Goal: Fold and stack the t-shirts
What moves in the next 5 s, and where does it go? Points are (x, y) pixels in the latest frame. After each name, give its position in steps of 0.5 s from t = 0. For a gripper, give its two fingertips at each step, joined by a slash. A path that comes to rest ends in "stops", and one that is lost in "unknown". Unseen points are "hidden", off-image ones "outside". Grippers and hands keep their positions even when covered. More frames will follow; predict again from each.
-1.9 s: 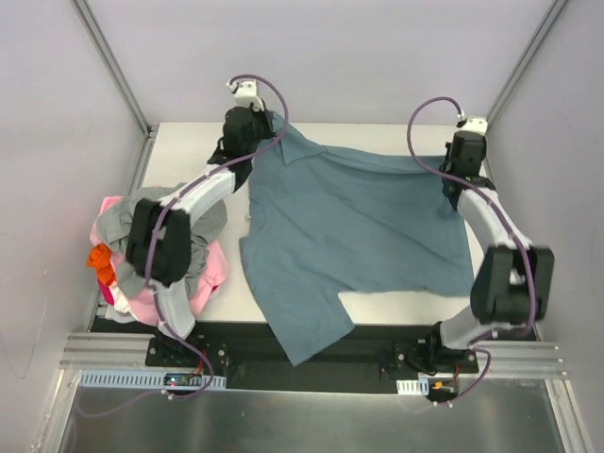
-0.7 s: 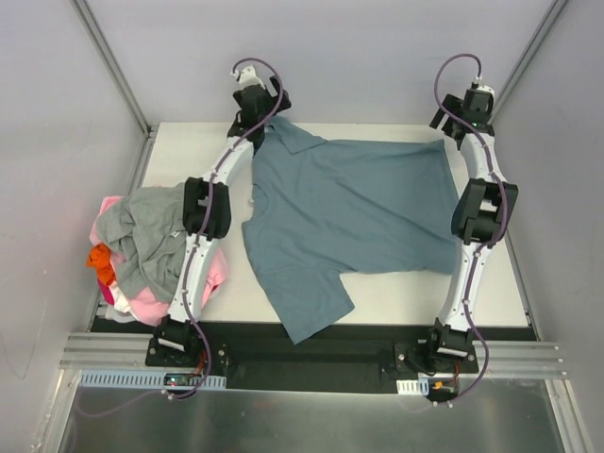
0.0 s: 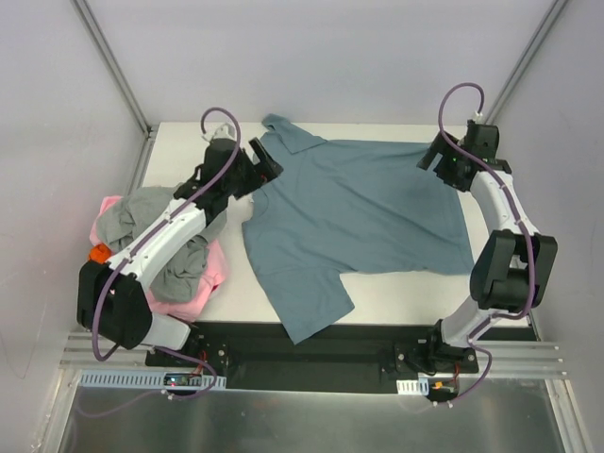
robot's left gripper: (258, 182)/(283, 168) (280, 232)/(298, 221) (263, 255)/(280, 244) (254, 260)/(270, 250) (241, 263)/(260, 256) (254, 245)/(277, 237) (241, 278)/(263, 268) (250, 181)/(271, 171) (255, 191)/(275, 181) (251, 249)/(273, 240) (272, 191)/(296, 181)
robot's right gripper: (419, 165)/(445, 180) (413, 197)/(437, 215) (410, 218)/(435, 235) (412, 234)/(437, 252) (412, 243)/(437, 261) (422, 211)/(451, 229) (418, 242)/(446, 262) (395, 159)/(421, 174) (364, 196)/(389, 208) (374, 224)/(404, 233) (400, 178)/(427, 193)

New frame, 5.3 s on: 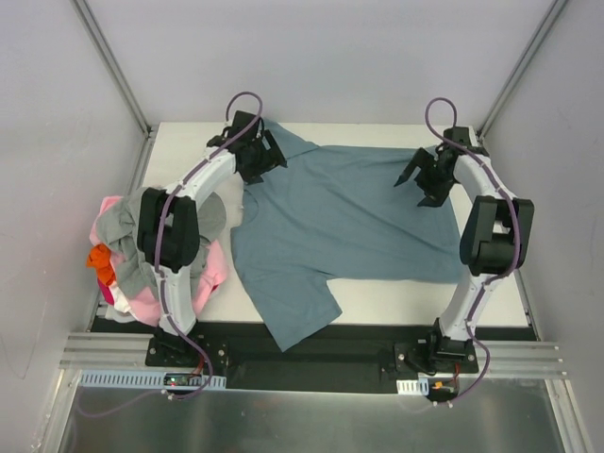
blue-grey t-shirt: (338, 222) (338, 222) (338, 222) (338, 222) (338, 222) (338, 222) (338, 221) (338, 220) (336, 213) (334, 202) (332, 190)
robot's left gripper: (265, 180)/(287, 166) (262, 257)/(288, 248) (268, 205)/(294, 193) (269, 178)/(291, 165) (256, 124)/(276, 107) (253, 139)/(272, 121) (264, 202)/(289, 192) (262, 230)/(287, 221) (264, 214)/(287, 203) (260, 190)/(283, 179) (253, 181)/(278, 170)
robot's right gripper: (396, 186)/(418, 204) (397, 245)/(425, 262) (399, 188)/(426, 202) (397, 177)/(419, 193) (407, 120)/(427, 136) (419, 131)/(438, 149) (400, 213)/(427, 228) (401, 233)/(429, 246) (400, 218)/(427, 230) (396, 194)/(422, 206) (397, 182)/(422, 194)

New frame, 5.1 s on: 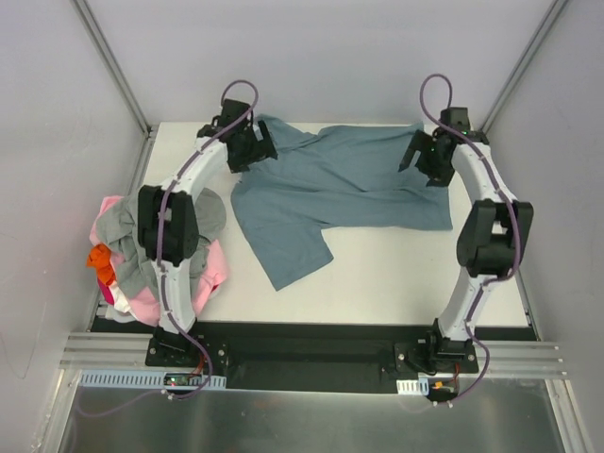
robot's left gripper: (251, 168)/(277, 157) (267, 132)/(291, 118) (270, 166)/(290, 148) (270, 151)/(283, 129) (269, 140)/(279, 118) (258, 96)/(274, 74) (273, 226)/(293, 208) (267, 281)/(282, 261) (268, 290)/(278, 276) (276, 289)/(285, 278) (277, 282)/(278, 282)
robot's right gripper: (400, 170)/(427, 184) (387, 142)/(407, 158) (384, 153)/(401, 172) (383, 136)/(395, 157) (386, 124)/(394, 146) (410, 91)/(428, 110) (430, 202)/(450, 226) (432, 207)/(449, 232) stops

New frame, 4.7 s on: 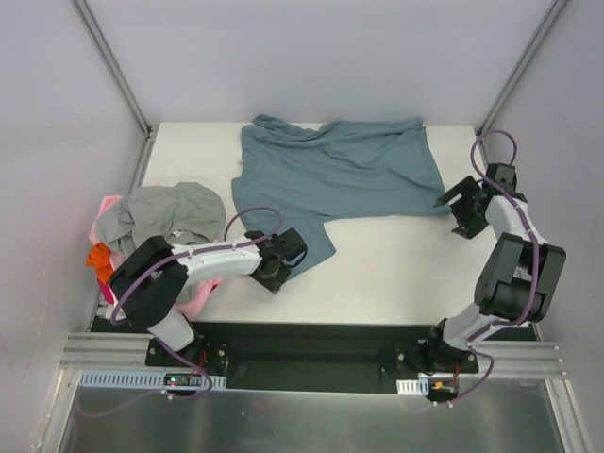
blue-grey t-shirt: (331, 182) (331, 182) (331, 182) (331, 182) (332, 182) (334, 187) (334, 189) (336, 184) (339, 178) (341, 172) (342, 168)
robot's left gripper: (277, 286)/(281, 281) (277, 281)/(277, 280) (272, 274)/(272, 273) (269, 271)/(269, 271) (268, 266)/(269, 265) (266, 271)/(267, 271) (266, 270)/(267, 269) (265, 253)/(266, 253) (256, 201)/(256, 201) (269, 166)/(269, 166) (263, 149)/(263, 149)
robot's right gripper: (437, 206)/(453, 229) (439, 210)/(455, 230) (446, 208)/(456, 220) (448, 207)/(455, 215) (451, 214)/(451, 215) (459, 227)/(459, 227) (459, 230)/(459, 230) (459, 229)/(460, 229) (466, 206)/(466, 206) (468, 194)/(468, 194) (466, 195)/(466, 195)

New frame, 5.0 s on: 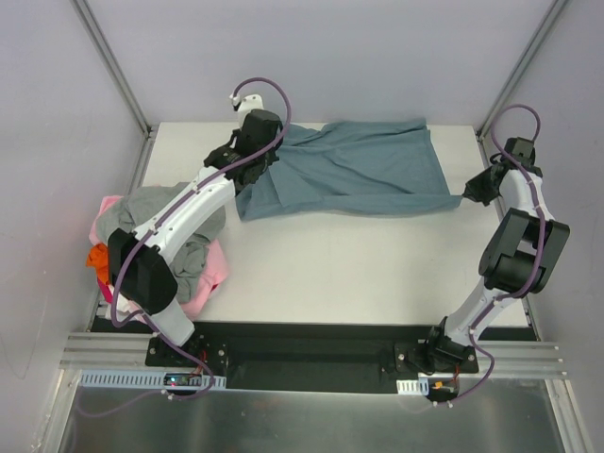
robot's left gripper: (262, 150)/(263, 150) (263, 148)/(264, 148) (260, 139)/(261, 139) (267, 134)/(268, 134) (258, 135)/(258, 135) (260, 128)/(260, 128) (260, 162)/(261, 162) (251, 163)/(252, 163) (256, 157)/(257, 157) (259, 148)/(260, 148) (258, 135)/(259, 135)
robot's right gripper: (466, 195)/(466, 195) (464, 185)/(464, 185) (462, 171)/(462, 171) (463, 155)/(463, 155) (463, 154)/(463, 154) (459, 164)/(459, 164) (458, 168)/(458, 168) (458, 168)/(458, 168) (456, 173)/(456, 173) (455, 168)/(455, 168) (447, 165)/(447, 165)

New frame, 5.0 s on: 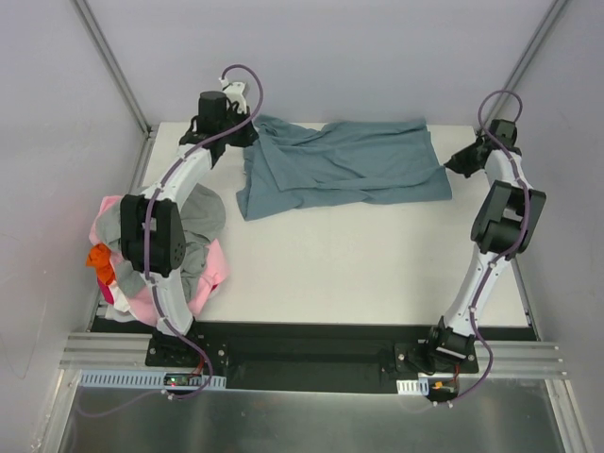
blue-grey t-shirt: (341, 164) (341, 163) (341, 162) (341, 160) (342, 159) (342, 159) (342, 159) (342, 159) (341, 160) (341, 162) (338, 184)
robot's left gripper: (258, 135)/(259, 135) (263, 127)/(263, 127) (261, 130)/(262, 130) (260, 116)/(261, 116) (250, 127)/(274, 125) (249, 129)/(279, 117) (268, 191)/(294, 177) (255, 196)/(279, 182) (250, 192)/(277, 184) (249, 198)/(276, 191) (246, 229)/(275, 225)
robot's right gripper: (447, 165)/(447, 165) (444, 165)/(444, 166) (443, 164)/(443, 164) (440, 164)/(440, 164) (435, 146)/(442, 165) (431, 141)/(453, 161) (413, 175)/(434, 193) (414, 176)/(435, 194) (418, 157)/(439, 176) (414, 175)/(434, 193) (417, 202)/(439, 221)

